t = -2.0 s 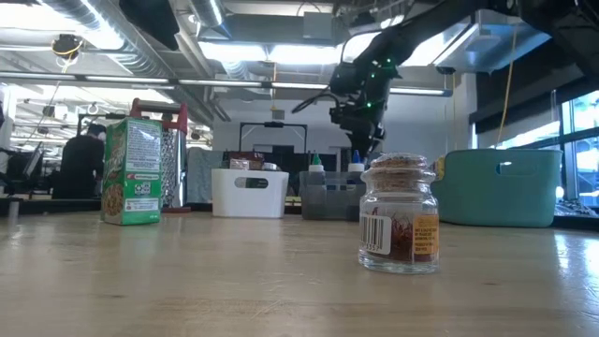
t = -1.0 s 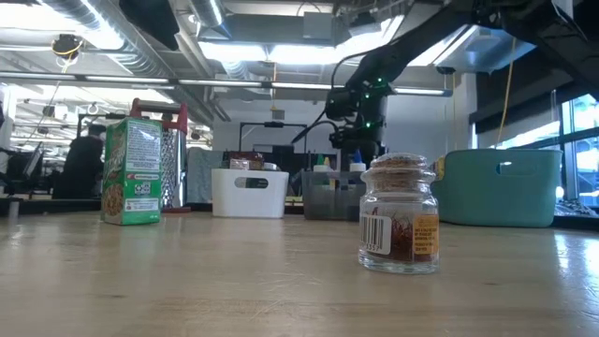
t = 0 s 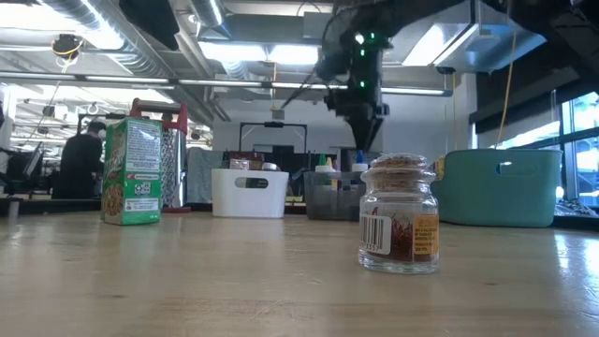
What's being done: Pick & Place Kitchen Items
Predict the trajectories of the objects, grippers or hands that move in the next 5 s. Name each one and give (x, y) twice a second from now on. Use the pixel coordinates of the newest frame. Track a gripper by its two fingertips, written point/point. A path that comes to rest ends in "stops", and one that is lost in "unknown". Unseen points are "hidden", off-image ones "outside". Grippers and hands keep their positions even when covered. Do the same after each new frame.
green cereal box: (131, 171) (131, 171) (131, 171) (131, 171) (131, 171) (131, 171) (131, 171) (131, 171) (131, 171) (131, 171) (143, 160)
robot's left gripper: (177, 49)/(177, 34) (178, 49)/(177, 35) (200, 34)/(194, 21) (212, 25)/(201, 11) (182, 54)/(150, 56) (168, 84)/(127, 72) (158, 115)/(113, 97) (147, 142)/(98, 130) (137, 168)/(91, 157) (152, 170)/(105, 163) (148, 169)/(115, 164)
robot's right gripper: (361, 149)/(367, 147) (362, 72)/(365, 76) outside/(399, 1) outside outside/(397, 1) (398, 16)/(400, 15) (405, 13)/(405, 14) (407, 10)/(407, 12) (406, 10)/(406, 12) (406, 10)/(406, 12) (398, 6)/(399, 9)

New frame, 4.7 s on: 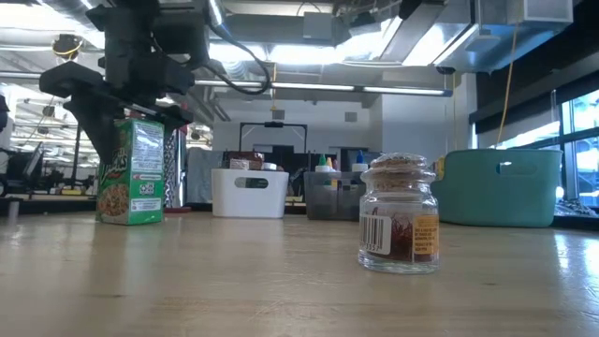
green cereal box: (131, 171) (151, 153) (181, 114) (251, 31) (260, 20) (263, 16) (264, 16) (285, 35) (381, 37) (475, 38) (495, 71)
robot's left gripper: (152, 170)/(109, 163) (145, 167)/(120, 164) (181, 116)/(167, 114) (245, 30)/(235, 25) (260, 14)/(252, 10) (261, 13)/(253, 9) (261, 13)/(253, 9) (263, 10)/outside (251, 31)/(239, 24) (234, 73)/(220, 67) (246, 77)/(234, 69)
robot's right gripper: (405, 10)/(406, 12) outside outside outside outside outside outside outside (366, 38)/(368, 37) outside (486, 36)/(489, 41)

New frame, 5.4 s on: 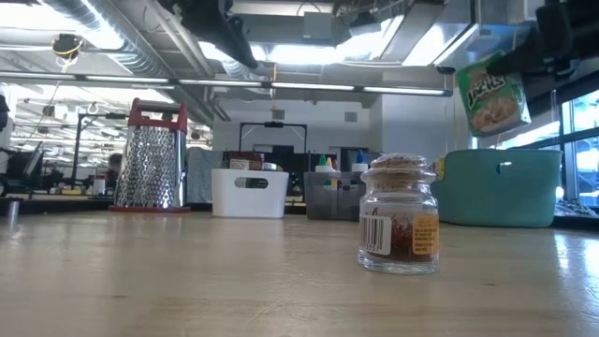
green cereal box: (492, 95) (487, 104) (481, 113) (475, 114) (475, 117) (475, 126) (471, 144) (469, 160) (478, 176) (483, 181) (487, 183)
robot's left gripper: (256, 68)/(243, 58) (266, 59)/(255, 50) (266, 60)/(254, 50) stops
robot's right gripper: (491, 62)/(495, 66) (489, 72)/(494, 76) (480, 89)/(485, 93) (473, 84)/(477, 88) (473, 91)/(477, 93) (472, 102)/(477, 103) (468, 117)/(473, 119) (460, 126)/(466, 127) (458, 127)/(467, 129) (458, 120)/(472, 122) (456, 51)/(453, 60)

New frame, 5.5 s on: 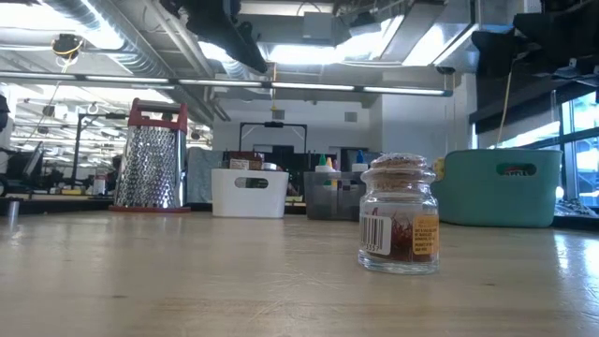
robot's left gripper: (265, 71)/(250, 60) (269, 125)/(246, 108) (320, 106)/(293, 93) (323, 102)/(294, 90) (337, 101)/(298, 81) (348, 67)/(316, 40) (351, 27)/outside (378, 31)/outside (407, 71)/(375, 20) (414, 129)/(376, 102) (425, 141)/(392, 115)
robot's right gripper: (520, 7)/(476, 26) (522, 10)/(474, 27) (521, 10)/(473, 27) (521, 8)/(473, 26) (522, 3)/(473, 23) outside outside outside outside outside outside

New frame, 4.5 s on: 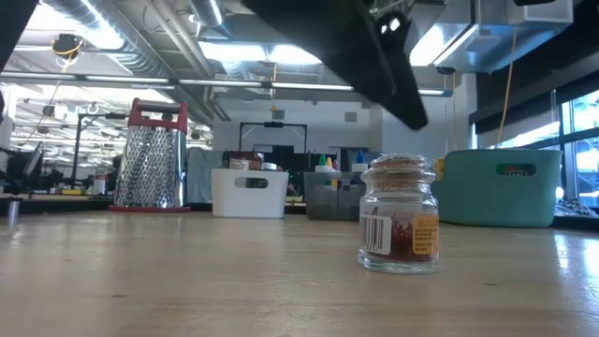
glass saffron jar: (399, 214) (399, 214) (399, 214) (399, 214) (385, 192) (371, 169) (357, 146) (281, 58) (255, 49) (244, 94) (235, 122)
robot's left gripper: (416, 125)/(378, 97) (429, 134)/(396, 105) (419, 201)/(382, 190) (426, 230)/(392, 229) (424, 230)/(396, 229) (420, 230)/(401, 232) (378, 166)/(353, 159) (295, 53)/(278, 48) (263, 66)/(260, 64) (251, 107)/(253, 106) (229, 145)/(231, 144)

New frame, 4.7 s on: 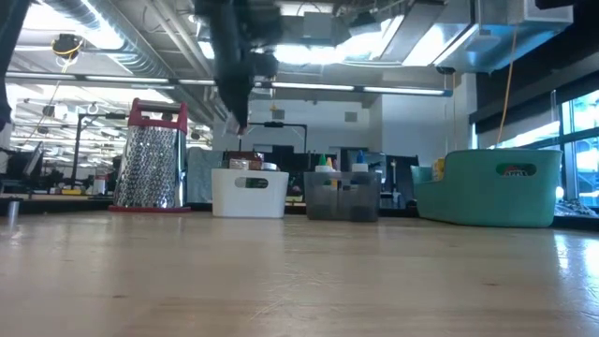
glass saffron jar: (238, 114) (233, 127) (229, 139) (231, 153) (229, 158) (230, 172) (231, 180) (230, 186) stops
robot's left gripper: (243, 128)/(245, 127) (225, 152)/(227, 151) (232, 151)/(233, 149) (238, 164)/(240, 163) (232, 165)/(233, 163) (232, 177)/(234, 176) (235, 182)/(237, 181) (234, 190)/(236, 190) stops

